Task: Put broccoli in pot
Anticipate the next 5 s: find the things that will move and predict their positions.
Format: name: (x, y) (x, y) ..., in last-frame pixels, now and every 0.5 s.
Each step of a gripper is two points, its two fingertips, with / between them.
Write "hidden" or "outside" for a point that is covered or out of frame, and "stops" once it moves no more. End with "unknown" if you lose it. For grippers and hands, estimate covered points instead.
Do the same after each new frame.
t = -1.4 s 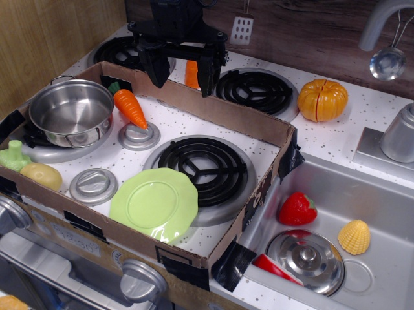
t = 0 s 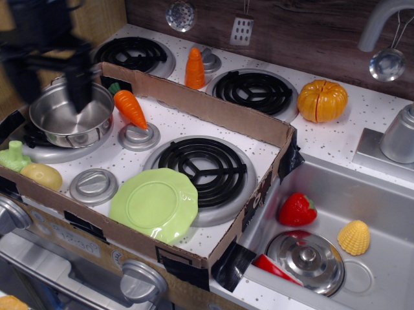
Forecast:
green toy broccoli: (14, 158) (14, 158) (14, 158) (14, 158) (14, 158) (15, 159) (21, 163) (20, 161) (28, 130) (38, 92) (63, 101)
yellow toy potato: (41, 177) (41, 177) (41, 177) (41, 177) (41, 177) (43, 177) (51, 177) (49, 172) stops
black robot gripper: (30, 103)/(80, 112) (11, 124)/(39, 135) (0, 131)/(14, 143) (0, 132)/(29, 144) (0, 139)/(34, 151) (2, 147)/(35, 158) (9, 157)/(25, 162) (10, 150)/(22, 156) (18, 118)/(29, 124) (27, 80)/(39, 85) (44, 79)/(62, 86)

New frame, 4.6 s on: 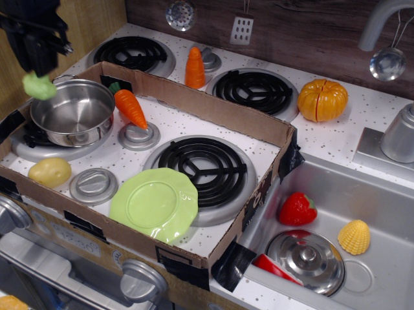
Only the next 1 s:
green toy broccoli: (39, 85) (68, 106) (85, 120)
black robot gripper: (29, 72)/(41, 77) (45, 78)/(66, 87) (48, 74)/(79, 88)

